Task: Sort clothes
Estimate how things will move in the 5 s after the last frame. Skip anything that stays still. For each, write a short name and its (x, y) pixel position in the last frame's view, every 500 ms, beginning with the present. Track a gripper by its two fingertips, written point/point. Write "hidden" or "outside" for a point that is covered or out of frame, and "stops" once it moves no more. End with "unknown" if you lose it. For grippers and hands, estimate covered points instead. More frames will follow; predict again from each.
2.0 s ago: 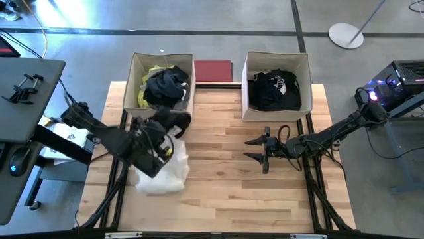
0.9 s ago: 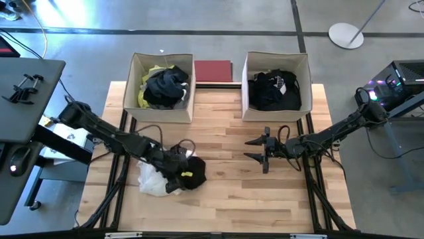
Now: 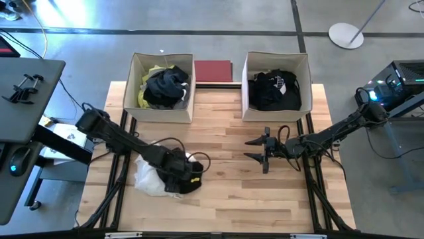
white garment: (162, 171) (161, 169) (162, 169) (162, 169) (162, 169) (162, 169) (162, 169) (162, 169) (176, 165) (192, 162) (204, 159)
black garment with white tag: (183, 177) (195, 167) (170, 94) (168, 90) stops
robot's left gripper: (182, 174)/(181, 179) (199, 161)/(199, 162) (170, 74)/(170, 74) (168, 71)/(168, 71) (170, 86)/(172, 87) (156, 62)/(163, 66) (178, 122)/(179, 128) (166, 159)/(168, 163) (179, 163)/(179, 164) (208, 151)/(208, 151) (214, 154)/(214, 154)
robot's right gripper: (244, 153)/(244, 144) (244, 153)/(245, 144) (244, 153)/(245, 144) (244, 153)/(245, 144) (244, 153)/(245, 144) (244, 153)/(245, 144) (244, 153)/(245, 144) (244, 153)/(245, 144) (244, 158)/(244, 149) (231, 160)/(231, 150) (211, 161)/(211, 148)

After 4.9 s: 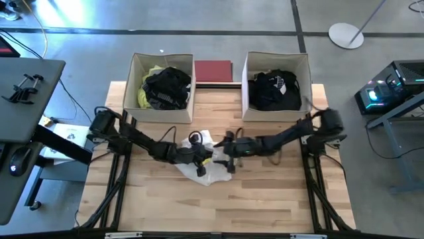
white garment: (205, 159) (203, 159) (232, 128) (258, 100) (269, 86) (280, 72) (271, 75) (249, 94) (231, 128) (214, 163) (215, 163)
robot's left gripper: (215, 155)/(215, 155) (209, 151)/(209, 153) (191, 142)/(193, 147) (193, 146)/(195, 151) (194, 147)/(196, 152) (196, 148)/(198, 153) (196, 148)/(198, 153) (191, 128)/(194, 134) (168, 88)/(172, 93) (157, 83)/(164, 87) (170, 84)/(170, 84)
robot's right gripper: (213, 161)/(214, 147) (210, 159)/(210, 156) (225, 150)/(225, 149) (285, 76)/(287, 75) (296, 57)/(298, 56) (296, 57)/(298, 56) (292, 58)/(294, 57) (256, 99)/(256, 97) (220, 156)/(219, 155) (214, 164)/(214, 156) (227, 156)/(227, 144)

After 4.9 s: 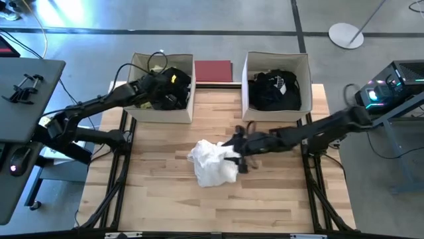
black garment with white tag: (169, 88) (179, 88) (208, 114) (181, 90) (170, 81) stops
robot's left gripper: (167, 88)/(167, 88) (179, 76)/(179, 76) (200, 97)/(200, 97) (162, 58)/(162, 58) (166, 77)/(167, 78) (167, 61)/(173, 65) (182, 79)/(186, 88) (184, 74)/(189, 83) (174, 65)/(182, 73) (166, 65)/(174, 72) (160, 68)/(167, 71)
robot's right gripper: (222, 158)/(221, 147) (234, 155)/(234, 143) (228, 138)/(230, 125) (234, 140)/(236, 128) (266, 108)/(274, 99) (266, 90)/(272, 83) (263, 94)/(269, 88) (259, 97)/(265, 92) (264, 77)/(266, 76) (273, 68)/(274, 68) (260, 82)/(266, 76)

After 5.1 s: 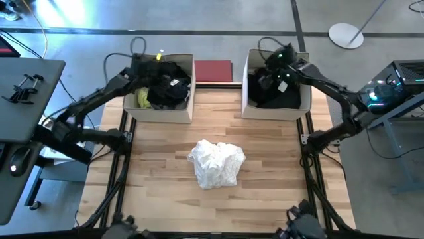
black garment with white tag: (170, 80) (173, 80) (172, 60) (207, 75) (227, 79) (246, 83) (266, 86) stops
navy garment: (170, 88) (171, 89) (172, 88) (172, 88) (172, 88) (172, 88) (172, 88) (172, 88) (178, 82) (189, 75) (198, 79)
robot's left gripper: (162, 73)/(169, 76) (173, 84)/(174, 84) (169, 55)/(169, 55) (203, 71)/(203, 71) (208, 75)/(208, 77) (189, 68)/(191, 74) (170, 76)/(176, 81) (172, 87)/(176, 92) (179, 82)/(179, 82) (198, 70)/(198, 70) (205, 77)/(205, 77)
robot's right gripper: (260, 77)/(267, 71) (258, 67)/(264, 59) (255, 71)/(260, 63) (224, 82)/(225, 70) (215, 77)/(215, 77) (265, 52)/(265, 51) (275, 87)/(275, 87) (270, 70)/(277, 64) (249, 78)/(252, 70) (221, 83)/(222, 72) (203, 87)/(203, 80)

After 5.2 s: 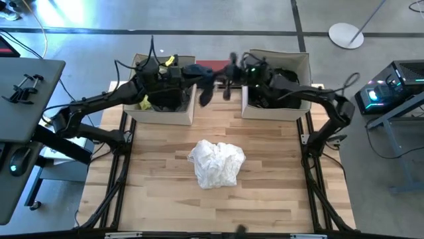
navy garment: (201, 81) (254, 67) (266, 83) (266, 85) (266, 85) (267, 86) (267, 86) (267, 86) (267, 87) stops
plain black garment: (168, 97) (168, 97) (168, 97) (171, 96) (186, 92) (202, 88) (212, 82) (231, 72) (257, 67) (268, 75) (268, 77)
robot's left gripper: (203, 75)/(203, 77) (169, 76)/(173, 80) (163, 94)/(167, 98) (160, 97)/(162, 99) (173, 67)/(173, 67) (200, 76)/(200, 76) (209, 84)/(209, 84) (197, 74)/(199, 79) (184, 82)/(187, 87) (180, 82)/(184, 86) (157, 83)/(163, 85)
robot's right gripper: (209, 75)/(209, 75) (273, 53)/(273, 53) (283, 88)/(283, 88) (280, 83)/(283, 81) (248, 75)/(249, 71) (214, 89)/(214, 80) (208, 87)/(209, 82) (237, 58)/(237, 58) (290, 56)/(290, 56) (272, 85)/(273, 84) (268, 68)/(274, 62)

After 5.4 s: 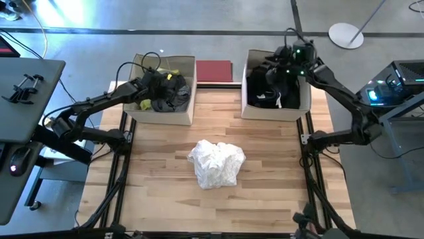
dark gray garment: (171, 96) (178, 91) (183, 91) (202, 80) (237, 69) (272, 72) (287, 73) (284, 80) stops
robot's left gripper: (163, 89)/(165, 90) (187, 72)/(187, 72) (202, 83)/(202, 83) (206, 90)/(206, 91) (202, 92)/(202, 97) (201, 89)/(201, 94) (200, 88)/(201, 93) (201, 91)/(201, 96) (201, 92)/(201, 97) (206, 110)/(206, 114) (207, 151)/(207, 153)
robot's right gripper: (259, 66)/(264, 59) (243, 79)/(246, 69) (210, 94)/(210, 82) (203, 80)/(203, 80) (266, 40)/(266, 40) (308, 44)/(308, 44) (278, 57)/(278, 57) (269, 86)/(269, 86) (273, 78)/(277, 74) (272, 76)/(277, 70) (256, 119)/(256, 110)

